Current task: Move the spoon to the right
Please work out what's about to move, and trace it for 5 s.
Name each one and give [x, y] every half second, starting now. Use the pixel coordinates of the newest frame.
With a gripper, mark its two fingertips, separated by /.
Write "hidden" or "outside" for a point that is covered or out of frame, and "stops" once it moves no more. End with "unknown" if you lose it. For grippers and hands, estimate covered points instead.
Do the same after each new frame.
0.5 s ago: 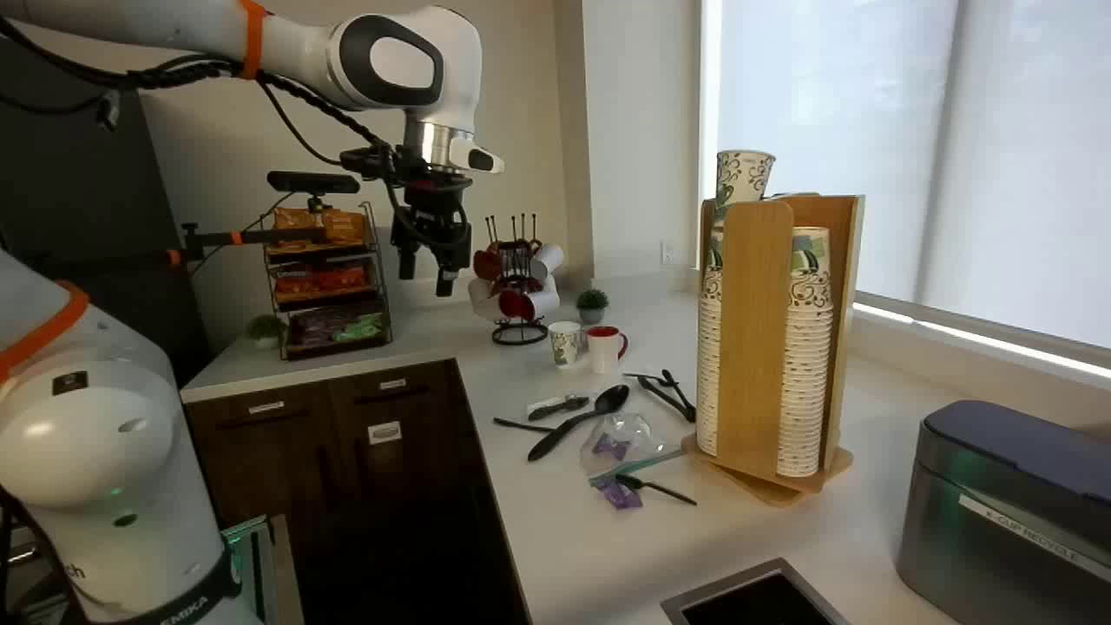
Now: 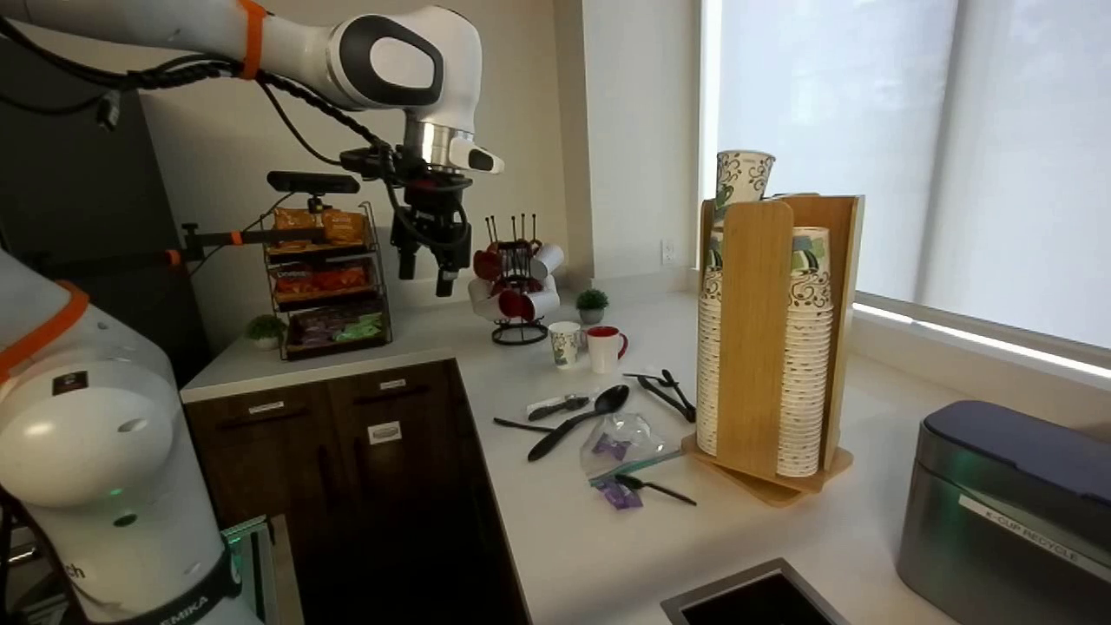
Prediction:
gripper: [444, 297]/[409, 282] [444, 297]/[409, 282] [481, 286]/[451, 280] [521, 311]/[498, 314] [537, 322]/[513, 326] [552, 365]/[519, 356] [557, 365]/[523, 355] [573, 413]/[541, 399] [574, 425]/[546, 410] [578, 425]/[550, 410] [571, 435]/[557, 427]

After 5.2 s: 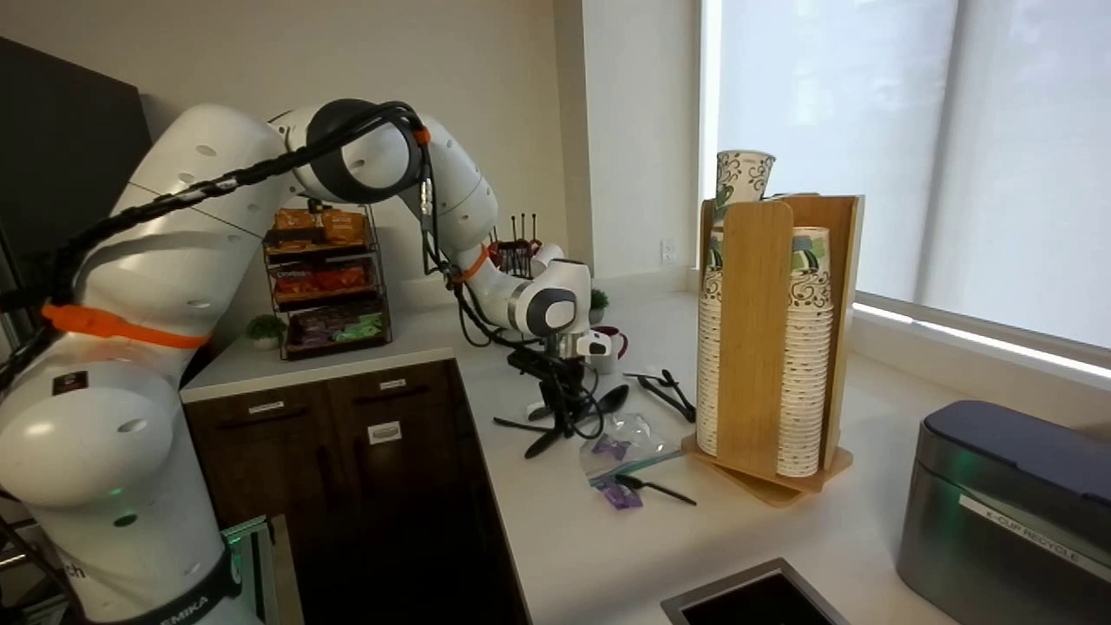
black serving spoon: [578, 418] [580, 383] [584, 344] [605, 281] [625, 252] [672, 262] [708, 278] [722, 285] hidden hidden hidden
gripper: [569, 436]/[560, 431] [573, 416]/[564, 412] [578, 364]/[568, 362] [601, 311]/[591, 308] [615, 294]/[608, 287] [657, 308]/[652, 295] [666, 315]/[662, 299] [722, 385]/[724, 363] [756, 614]/[769, 584] outside outside

